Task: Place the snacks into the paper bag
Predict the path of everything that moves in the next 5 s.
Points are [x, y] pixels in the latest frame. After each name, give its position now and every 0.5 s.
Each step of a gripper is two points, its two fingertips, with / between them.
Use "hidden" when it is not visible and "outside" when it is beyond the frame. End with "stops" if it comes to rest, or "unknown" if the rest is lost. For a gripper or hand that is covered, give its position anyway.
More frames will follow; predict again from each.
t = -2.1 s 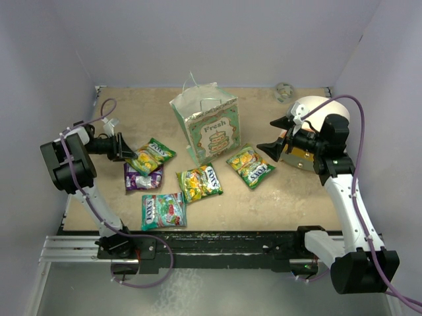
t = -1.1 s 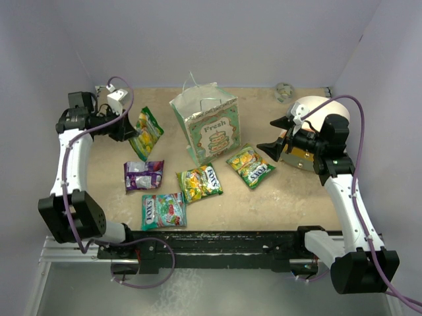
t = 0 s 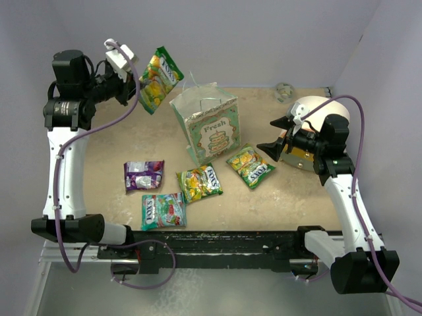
green and yellow candy packet: [160, 80] [171, 79] [184, 78] [191, 83] [199, 89] [206, 94] [209, 100] [212, 106] [212, 108] [214, 112] hidden
robot's left gripper: [144, 82]/[144, 83] [160, 76]/[161, 77] [169, 75]/[170, 76] [179, 80]/[179, 81] [189, 86]/[189, 87] [199, 87]/[199, 88] [205, 98]/[205, 99] [205, 103]/[206, 104] [203, 109]/[203, 110] [204, 115]/[205, 116] [204, 115]/[206, 119]

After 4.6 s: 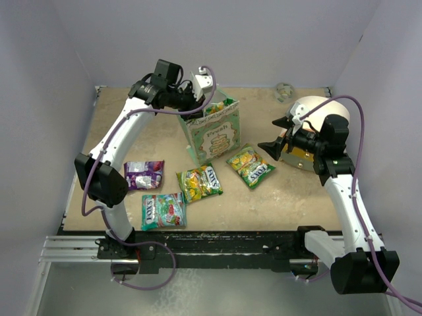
robot's left gripper: [204, 115]/[205, 116] [204, 115]/[206, 119] [199, 106]/[203, 113] [170, 80]/[183, 95] [123, 115]/[142, 127] [127, 130]/[147, 141] [130, 132]/[149, 144] [134, 133]/[152, 146] [136, 134]/[153, 149] [151, 140]/[164, 159] [173, 149]/[178, 172]
robot's right gripper: [258, 143]/[272, 122] [258, 143]/[272, 121] [258, 143]/[272, 122] [258, 143]/[272, 122] [259, 143]/[273, 122] [247, 154]/[257, 134] [248, 187]/[254, 166] [249, 187]/[254, 167] [250, 181]/[252, 174] [254, 176]/[254, 175] [250, 174]/[250, 173]

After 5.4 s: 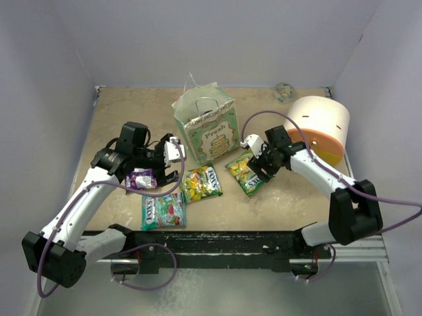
green and yellow candy packet: [249, 173] [249, 174] [249, 176] [249, 174] [243, 163] [228, 154] [218, 154] [216, 162] [218, 166] [219, 167] [214, 168]
robot's left gripper: [178, 155]/[181, 179] [179, 154]/[182, 177] [178, 156]/[182, 180] [178, 158]/[182, 181] [185, 153]/[188, 177] [196, 145]/[200, 165] [208, 145]/[211, 160] [212, 145]/[213, 155] [213, 148]/[213, 154] [212, 153]/[212, 156] [209, 158]/[209, 159]
robot's right gripper: [259, 178]/[268, 165] [258, 184]/[268, 169] [259, 183]/[265, 173] [265, 177]/[265, 176] [261, 168]/[261, 168] [242, 154]/[242, 153] [236, 148]/[236, 147] [231, 155]/[231, 154] [230, 155]/[230, 154] [230, 153]/[231, 152] [228, 162]/[232, 144]

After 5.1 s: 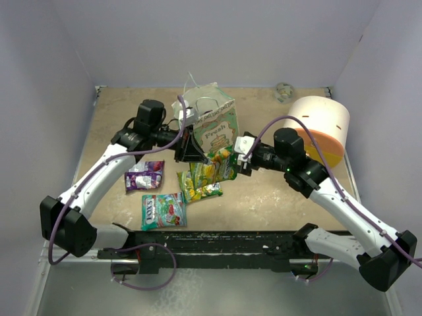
green and yellow candy packet: [213, 168] [189, 156] [164, 131] [162, 106] [177, 94] [196, 98] [201, 102] [208, 98] [207, 107] [208, 110] [209, 113]
robot's left gripper: [208, 158]/[208, 159] [181, 152]/[181, 153] [153, 128]/[154, 130] [155, 101]/[155, 103] [170, 88]/[171, 89] [196, 92]/[196, 93] [200, 91]/[200, 92] [204, 91]/[205, 92] [203, 99]/[204, 100] [201, 111]/[201, 112] [204, 113]/[204, 114]
robot's right gripper: [228, 163]/[233, 143] [240, 155]/[248, 132] [245, 153]/[255, 129] [250, 154]/[262, 129] [249, 157]/[261, 133] stops

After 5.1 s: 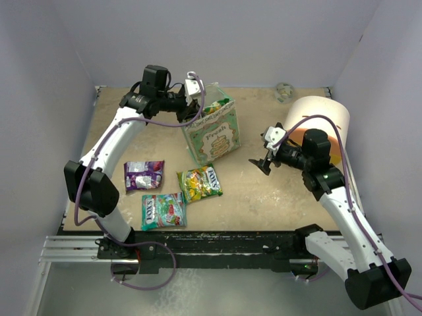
robot's left gripper: [204, 113]/[204, 114] [203, 112]/[203, 113] [203, 115]/[204, 117] [199, 104]/[202, 113] [173, 94]/[185, 115] [138, 137]/[154, 156] [132, 164]/[144, 183] [141, 166]/[149, 186] [147, 171]/[152, 190] [149, 173]/[152, 180] [149, 176]/[149, 177]

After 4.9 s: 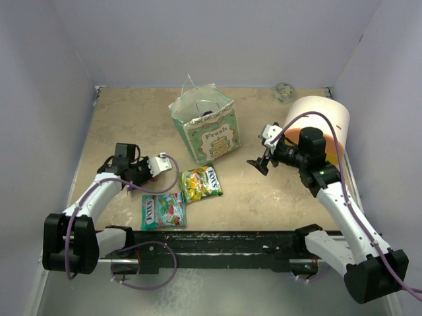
purple candy packet: [142, 176] [141, 149] [139, 117] [163, 102] [190, 92] [194, 100] [198, 107] [199, 106] [198, 111] [201, 114] [207, 114]
robot's left gripper: [149, 176]/[149, 177] [146, 158]/[146, 158] [143, 112]/[144, 113] [170, 87]/[171, 88] [192, 87]/[193, 88] [202, 96]/[202, 97] [200, 102]/[201, 103] [201, 99]/[202, 100] [198, 110]/[199, 110] [205, 108]/[205, 109] [211, 116]/[211, 116]

